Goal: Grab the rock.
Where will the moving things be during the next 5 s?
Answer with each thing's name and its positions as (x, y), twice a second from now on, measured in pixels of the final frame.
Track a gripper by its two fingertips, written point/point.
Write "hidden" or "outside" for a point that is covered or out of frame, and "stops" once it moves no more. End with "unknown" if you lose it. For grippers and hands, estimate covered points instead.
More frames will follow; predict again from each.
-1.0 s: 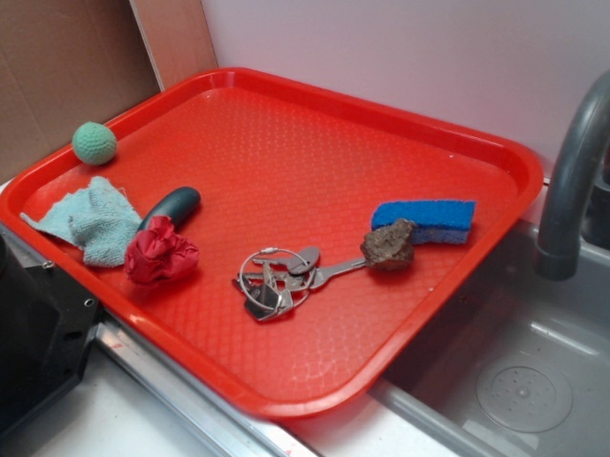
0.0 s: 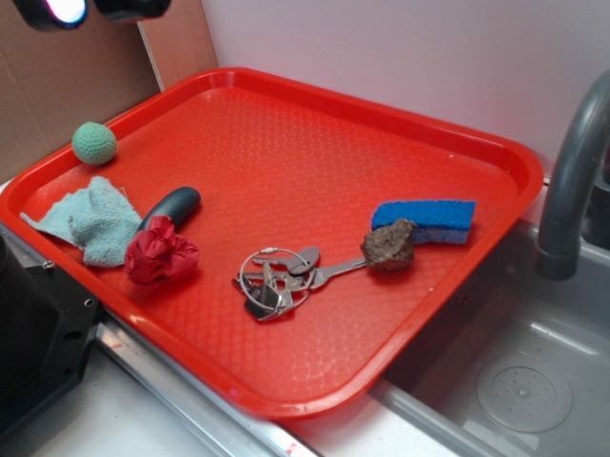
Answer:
brown rock: (389, 245) (389, 245) (389, 245) (389, 245) (396, 248) (360, 261) (337, 269) (337, 269) (336, 271) (334, 274) (332, 277)
blue sponge: (423, 222) (423, 222) (423, 222) (423, 222) (441, 218) (446, 215) stops
robot's right gripper: (86, 20)/(151, 7) (158, 77)/(226, 78) (281, 175)/(354, 199) (346, 203)/(417, 231) (384, 231)/(455, 260) (366, 248)/(415, 271) (288, 147)/(313, 157) (256, 78)/(276, 90) (327, 188)/(343, 239) (350, 237)/(363, 300) (375, 265)/(386, 320)

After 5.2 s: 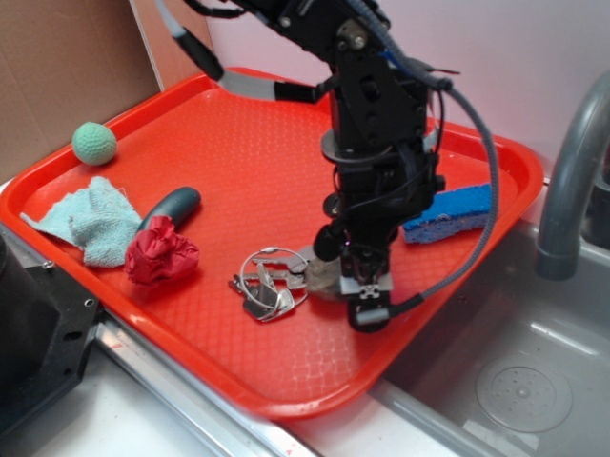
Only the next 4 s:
brown rock: (331, 278) (328, 280) (325, 283) (323, 285) (323, 285) (325, 282) (313, 276) (236, 182) (173, 91)
robot's right gripper: (373, 271)/(381, 312) (344, 235)/(349, 253) (345, 204)/(346, 238) (341, 249)/(329, 317) (299, 264)/(292, 331) (344, 269)/(336, 335) (353, 277)/(349, 325) (316, 191)/(329, 227) (164, 58)/(197, 60)

